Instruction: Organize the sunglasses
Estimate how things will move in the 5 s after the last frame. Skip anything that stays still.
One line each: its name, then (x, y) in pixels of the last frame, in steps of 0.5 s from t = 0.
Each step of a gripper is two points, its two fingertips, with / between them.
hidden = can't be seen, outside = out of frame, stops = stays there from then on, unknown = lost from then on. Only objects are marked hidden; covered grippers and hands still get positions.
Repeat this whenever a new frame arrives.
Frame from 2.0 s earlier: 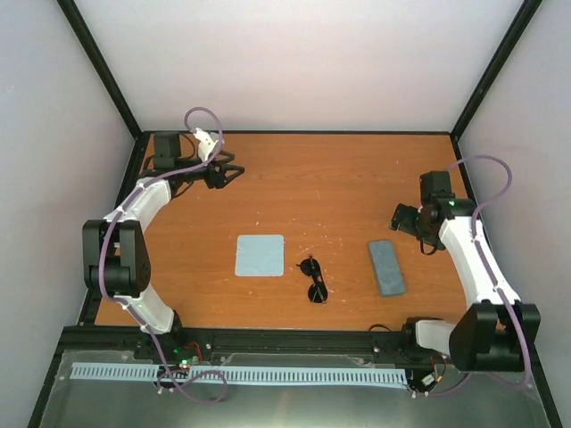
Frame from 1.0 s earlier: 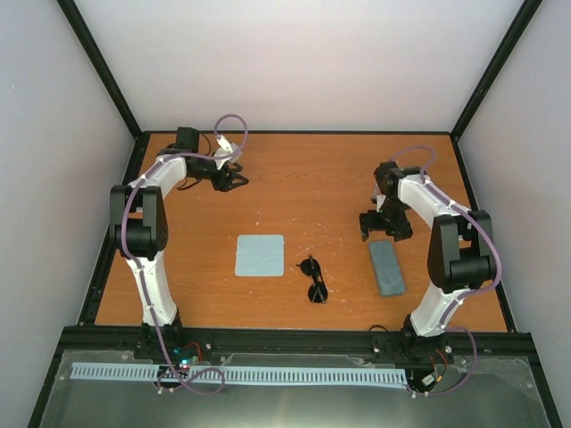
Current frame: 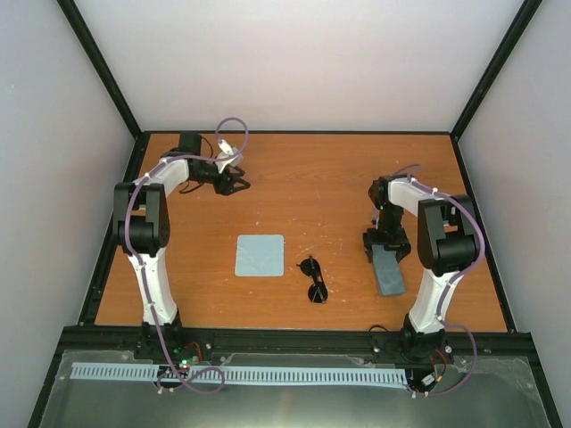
grey glasses case with green lining: (386, 267) (373, 242) (313, 180) (287, 169) (287, 173) (290, 178) (291, 182) (297, 187) (306, 190) (303, 197) (303, 200)
robot's left gripper: (245, 175)/(250, 186) (248, 172)/(253, 183) (271, 159)/(272, 173) (281, 163)/(283, 178) (283, 167)/(284, 181) (285, 171)/(286, 185) (283, 173)/(284, 187) (281, 171)/(284, 186) (250, 162)/(256, 174) (252, 166)/(258, 178) (252, 168)/(258, 180)
robot's right gripper: (370, 262)/(396, 262) (362, 236)/(383, 237) (301, 164)/(312, 170) (285, 158)/(292, 165) (287, 165)/(294, 170) (290, 169)/(297, 174) (297, 172)/(304, 177) (302, 174)/(310, 179) (308, 176)/(316, 185) (304, 184)/(314, 195) (304, 188)/(315, 199)

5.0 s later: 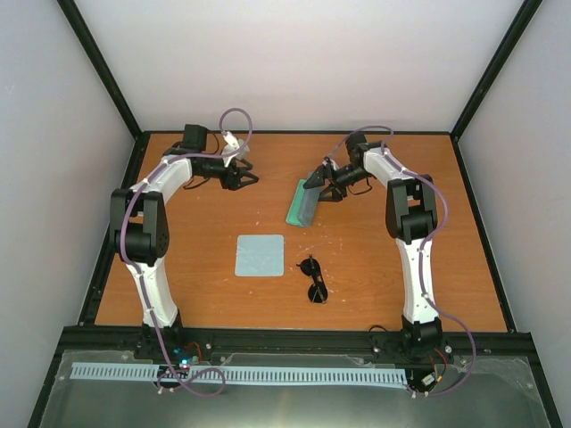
robot's left gripper: (253, 168)/(258, 180) (253, 172)/(258, 184) (254, 173)/(259, 184) (256, 175)/(260, 186) (256, 175)/(261, 186) (264, 187)/(268, 195) (269, 183)/(273, 192) (273, 182)/(278, 189) (272, 199)/(275, 203) (282, 213)/(285, 218) (290, 223)/(293, 226)
robot's right gripper: (304, 188)/(315, 199) (304, 188)/(315, 200) (305, 192)/(321, 206) (312, 186)/(331, 197) (314, 168)/(319, 172) (303, 182)/(308, 185) (299, 183)/(304, 186) (311, 189)/(312, 189) (325, 211)/(326, 211) (322, 201)/(322, 201) (309, 191)/(310, 191)

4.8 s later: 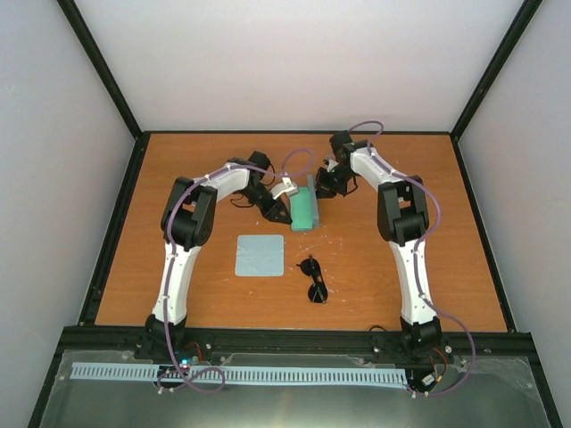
robot's left gripper: (288, 220)/(291, 224) (293, 224)/(295, 229) (264, 186)/(266, 190) (272, 182)/(273, 184) (276, 195)/(278, 198) (276, 199)/(278, 202) (279, 205)/(281, 207) (277, 201)/(281, 205) (248, 186)/(252, 188) (234, 194)/(237, 196) (231, 196)/(235, 198)
robot's right gripper: (315, 197)/(316, 198) (300, 182)/(302, 184) (352, 183)/(353, 183) (328, 235)/(328, 236) (322, 231)/(323, 231) (324, 224)/(325, 225) (331, 203)/(332, 203) (334, 206)/(341, 210) (315, 228)/(317, 228) (295, 268)/(295, 268) (307, 283)/(308, 283)

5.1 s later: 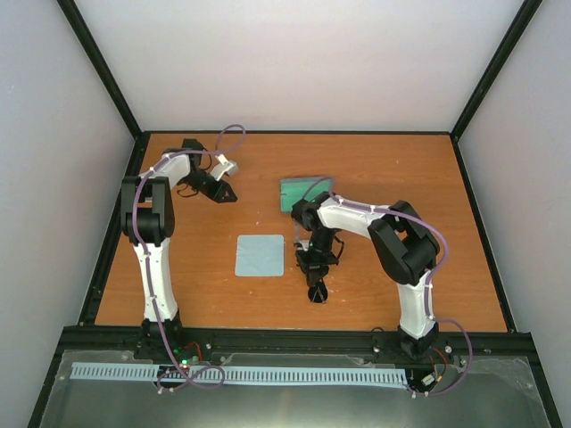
black sunglasses: (314, 280) (326, 279) (346, 274) (363, 273) (368, 272) stops
robot's left gripper: (231, 198)/(235, 200) (231, 199)/(235, 201) (231, 196)/(235, 198) (223, 199)/(226, 202) (233, 228)/(235, 232) (231, 219)/(234, 223) (231, 219)/(234, 223) (231, 219)/(234, 223) (236, 231)/(240, 236) (237, 234)/(240, 238) (240, 234)/(243, 237)
robot's right gripper: (309, 285)/(310, 285) (314, 284)/(315, 284) (345, 269)/(345, 269) (352, 234)/(357, 234) (295, 229)/(307, 225) (276, 229)/(285, 226) (278, 238)/(287, 234) (278, 241)/(284, 238) stops

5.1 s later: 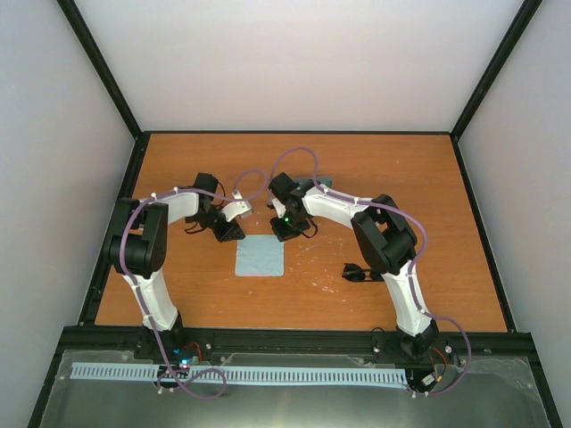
light blue cleaning cloth: (260, 255) (260, 255) (260, 255) (260, 255) (260, 256) (260, 256) (260, 257) (260, 259) (260, 264) stops
robot's left gripper: (241, 234)/(243, 238) (243, 237)/(243, 238) (243, 238)/(243, 238) (242, 242)/(243, 242) (243, 241)/(243, 241) (243, 241)/(243, 241) (243, 239)/(243, 239) (243, 244)/(243, 244) (243, 252)/(243, 252) (243, 259)/(243, 260) (243, 266)/(244, 267)
robot's right gripper: (281, 240)/(282, 239) (281, 240)/(282, 240) (285, 245)/(286, 245) (273, 239)/(283, 236) (274, 239)/(282, 236) (277, 240)/(277, 240) (280, 243)/(280, 242) (278, 246)/(278, 246) (276, 261)/(277, 261) (279, 266)/(280, 265) (277, 267)/(278, 267)

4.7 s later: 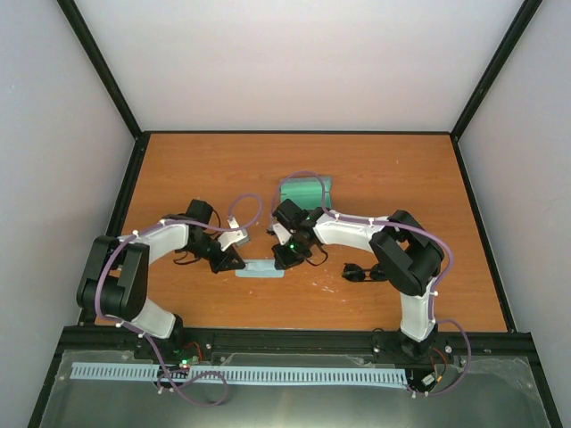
robot's left gripper: (243, 265)/(244, 267) (243, 265)/(243, 265) (246, 243)/(246, 243) (246, 242)/(246, 242) (244, 253)/(244, 253) (244, 261)/(244, 263) (241, 268)/(243, 272) (247, 242)/(248, 246) (246, 244)/(248, 248) (246, 243)/(247, 247) (244, 246)/(247, 253)
robot's right gripper: (276, 267)/(279, 266) (278, 265)/(279, 265) (276, 243)/(277, 243) (277, 243)/(277, 243) (282, 257)/(283, 257) (278, 266)/(281, 265) (285, 254)/(290, 253) (282, 255)/(293, 253) (277, 260)/(288, 257) (280, 261)/(287, 259) (285, 263)/(285, 263)

